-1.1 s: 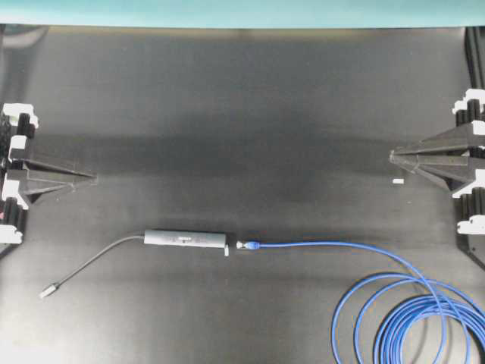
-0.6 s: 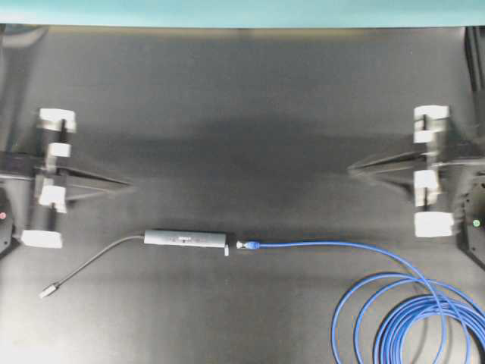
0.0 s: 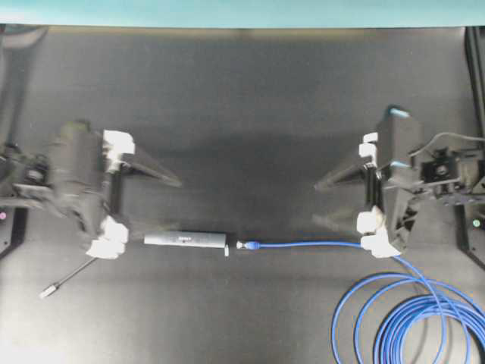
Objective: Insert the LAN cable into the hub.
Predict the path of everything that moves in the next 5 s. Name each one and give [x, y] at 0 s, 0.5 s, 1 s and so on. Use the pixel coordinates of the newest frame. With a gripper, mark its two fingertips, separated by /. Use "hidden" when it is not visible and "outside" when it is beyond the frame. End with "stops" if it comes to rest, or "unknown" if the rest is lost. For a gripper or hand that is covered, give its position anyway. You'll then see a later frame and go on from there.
grey USB hub: [185, 239] [185, 239] [185, 239] [185, 238] [183, 233] [176, 235] [172, 233] [175, 232] [180, 232] [184, 231] [185, 227]
blue LAN cable plug: [248, 245] [248, 245] [248, 245] [248, 245] [248, 245] [248, 245] [248, 245] [247, 239] [246, 232] [245, 228] [242, 232]
robot's left gripper: [189, 175]/[186, 222] [204, 211]/[200, 255] [195, 209]/[192, 249] [200, 213]/[197, 252] [195, 232]/[193, 249] [195, 222]/[193, 240] [192, 219]/[191, 238] [191, 221]/[190, 239] [196, 222]/[194, 240] [205, 219]/[204, 238] [205, 217]/[204, 235]
robot's right gripper: [312, 217]/[314, 180] [302, 228]/[303, 176] [287, 234]/[288, 182] [285, 235]/[288, 184] [284, 237]/[287, 186] [266, 261]/[266, 214] [257, 269]/[256, 224] [250, 255]/[249, 239] [249, 243]/[249, 231] [245, 232]/[246, 219] [241, 235]/[241, 222]

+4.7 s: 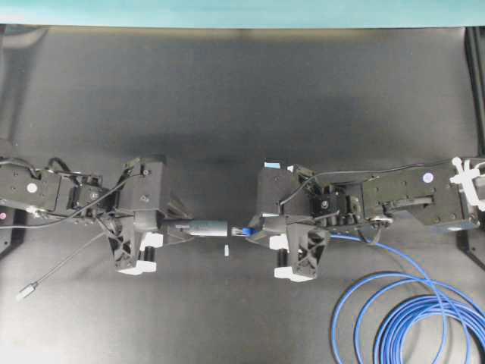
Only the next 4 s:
blue LAN cable plug: [243, 231] [241, 232] [239, 233] [238, 232] [236, 233] [234, 234] [233, 236] [232, 234] [232, 231]
robot's left gripper: [205, 217]/[204, 236] [205, 216]/[204, 234] [206, 215]/[205, 234] [207, 217]/[206, 236] [208, 218]/[207, 236] [215, 218]/[214, 237] [219, 218]/[217, 237] [214, 218]/[212, 237] [210, 216]/[208, 234]
robot's right gripper: [244, 236]/[244, 222] [241, 236]/[242, 223] [237, 237]/[238, 224] [238, 236]/[238, 223] [234, 235]/[235, 222] [232, 238]/[233, 225] [229, 238]/[229, 225] [228, 236]/[229, 223] [240, 251]/[243, 207]

